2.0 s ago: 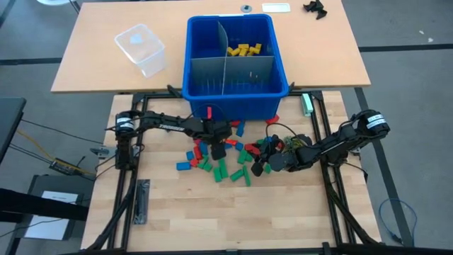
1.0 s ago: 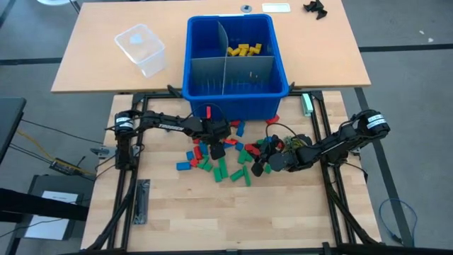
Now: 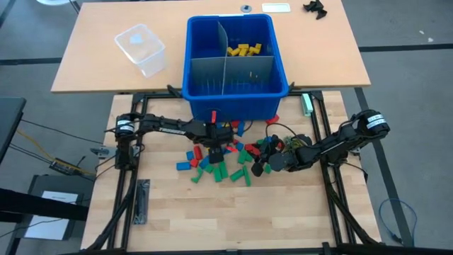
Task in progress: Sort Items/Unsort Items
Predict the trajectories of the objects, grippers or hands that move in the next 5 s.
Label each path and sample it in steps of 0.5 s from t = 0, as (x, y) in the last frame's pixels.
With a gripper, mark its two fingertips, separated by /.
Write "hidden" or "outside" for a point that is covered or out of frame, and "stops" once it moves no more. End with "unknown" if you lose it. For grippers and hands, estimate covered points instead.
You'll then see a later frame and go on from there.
small yellow block: hidden (200, 146) hidden hidden (248, 107) (247, 58) (242, 43) hidden (241, 52) stops
robot's left gripper: (216, 139)/(217, 147) (209, 141)/(211, 148) (207, 142)/(209, 147) (220, 139)/(222, 145) (255, 95)/(257, 102) (247, 53)/(251, 58) (238, 37)/(243, 40) (237, 29)/(245, 35) (237, 31)/(244, 40) (224, 74)/(229, 85) (208, 117)/(212, 127)

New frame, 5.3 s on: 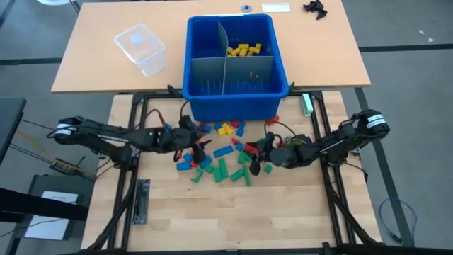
yellow block: (222, 132) hidden hidden hidden hidden hidden hidden hidden (234, 124) (237, 91) hidden
robot's left gripper: (208, 132)/(212, 141) (219, 136)/(222, 144) (221, 130)/(224, 138) (219, 138)/(221, 147) (218, 136)/(221, 145) (219, 141)/(221, 149) (217, 144)/(220, 152) (220, 143)/(222, 150) (226, 138)/(227, 144) (240, 79)/(244, 85) (239, 51)/(243, 56)
robot's right gripper: (242, 150)/(246, 143) (237, 145)/(242, 135) (239, 146)/(244, 138) (244, 148)/(249, 140) (244, 148)/(249, 140) (243, 149)/(248, 141) (243, 149)/(248, 141) (243, 149)/(249, 141) (244, 150)/(248, 141) (244, 148)/(249, 140) (245, 145)/(250, 137)

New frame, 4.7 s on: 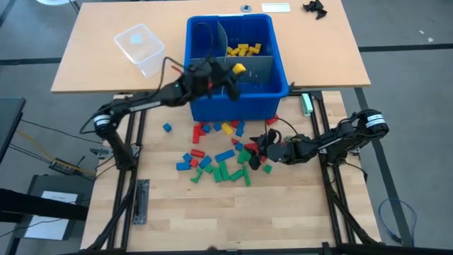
yellow block: (239, 69) hidden hidden hidden hidden hidden (229, 50) stops
robot's left gripper: (238, 66)/(242, 71) (237, 40)/(242, 44) (229, 33)/(235, 37) (235, 39)/(240, 46) (232, 75)/(235, 84) (230, 120)/(231, 125) (231, 129)/(233, 132) (229, 130)/(229, 130) (229, 130)/(229, 131) (225, 148)/(225, 148) (227, 144)/(226, 149)

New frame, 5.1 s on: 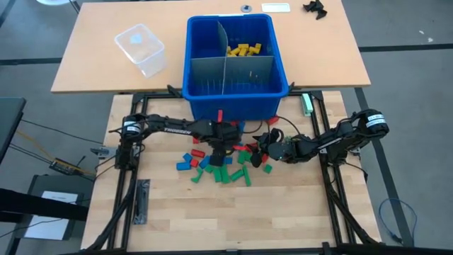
long yellow block: hidden hidden hidden (245, 96) (242, 74) (237, 46) (236, 40) (236, 48) stops
robot's left gripper: (226, 144)/(224, 151) (224, 145)/(222, 154) (225, 144)/(224, 150) (241, 106)/(242, 112) (236, 58)/(239, 64) (233, 38)/(237, 43) (230, 31)/(237, 37) (229, 29)/(237, 37) (214, 55)/(219, 67) (203, 101)/(206, 114) (201, 138)/(204, 148)
robot's right gripper: (246, 145)/(252, 137) (246, 146)/(252, 138) (247, 144)/(253, 137) (247, 144)/(252, 137) (246, 144)/(252, 136) (247, 140)/(254, 133) (248, 140)/(254, 132) (247, 139)/(254, 132) (246, 137)/(253, 130) (239, 145)/(243, 137) (239, 148)/(242, 139)

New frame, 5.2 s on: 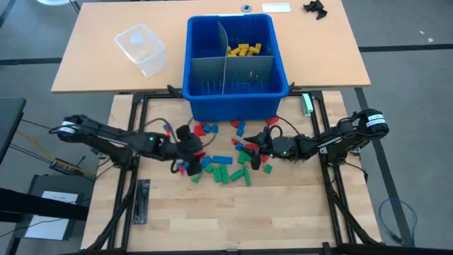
robot's left gripper: (203, 144)/(206, 154) (206, 146)/(209, 155) (209, 142)/(212, 150) (204, 132)/(208, 141) (199, 126)/(203, 135) (199, 125)/(204, 135) stops
robot's right gripper: (239, 148)/(243, 139) (242, 150)/(246, 141) (242, 148)/(247, 140) (234, 144)/(239, 138) (239, 127)/(243, 124) (235, 127)/(235, 127) (237, 121)/(237, 121) (238, 121)/(238, 121) (236, 124)/(236, 124) (235, 130)/(236, 130) (233, 122)/(233, 122)

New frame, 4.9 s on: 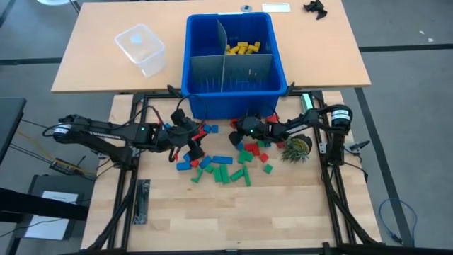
red block: (234, 123) (234, 123) (226, 149) stops
red block: (273, 119) (273, 119) (273, 119) hidden hidden hidden hidden hidden (267, 132) (267, 144) (266, 145)
robot's left gripper: (202, 124)/(207, 134) (202, 124)/(207, 134) (202, 124)/(207, 134) (202, 124)/(207, 134) (205, 122)/(210, 132) (213, 130)/(216, 140) (211, 128)/(215, 137) (207, 125)/(212, 135) (199, 130)/(204, 138) (196, 133)/(201, 142) (198, 130)/(204, 137)
robot's right gripper: (233, 123)/(233, 123) (232, 127)/(232, 127) (224, 153)/(224, 153) (231, 139)/(231, 139) (245, 123)/(245, 122) (248, 128)/(248, 128) (268, 124)/(268, 124) (275, 116)/(275, 116) (271, 125)/(271, 125) (264, 134)/(264, 134) (246, 124)/(246, 124)

